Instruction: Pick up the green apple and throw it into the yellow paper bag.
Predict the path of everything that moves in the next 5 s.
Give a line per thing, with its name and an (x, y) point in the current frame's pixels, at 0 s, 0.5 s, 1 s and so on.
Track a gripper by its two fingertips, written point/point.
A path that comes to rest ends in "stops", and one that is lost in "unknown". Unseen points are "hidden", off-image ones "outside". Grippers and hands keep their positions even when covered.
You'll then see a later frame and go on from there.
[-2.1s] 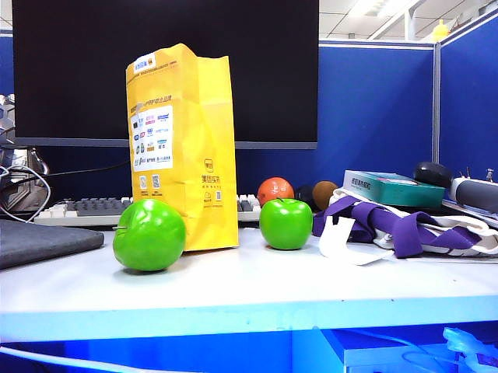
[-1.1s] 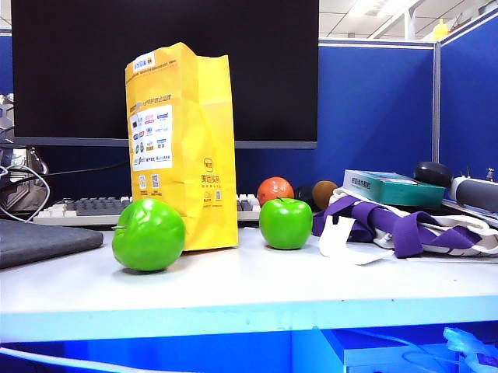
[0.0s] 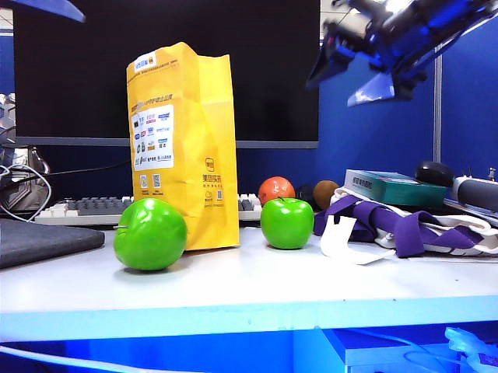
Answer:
green apple: (286, 224) (286, 224) (286, 224) (283, 222) (279, 220) (302, 177) (272, 51) (197, 7) (181, 16) hidden hidden
robot's left gripper: (82, 13)/outside (109, 8)/outside (129, 37)/outside (133, 40)/outside (133, 40)/outside (123, 19)/outside outside outside outside outside outside
robot's right gripper: (307, 82)/(349, 99) (289, 153)/(327, 166) (281, 195)/(318, 208) (259, 202)/(294, 215) (259, 205)/(289, 213) (295, 177)/(325, 184) (260, 7)/(286, 30) outside outside/(195, 13) outside outside

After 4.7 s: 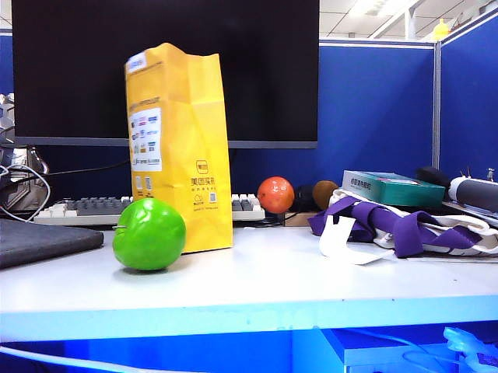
robot's right gripper: outside outside outside outside (358, 80)/(358, 80) (359, 84)/(359, 84) (356, 83)/(356, 83) (386, 47)/(386, 47) (440, 22)/(440, 22) (492, 56)/(492, 56) (495, 107)/(495, 107)

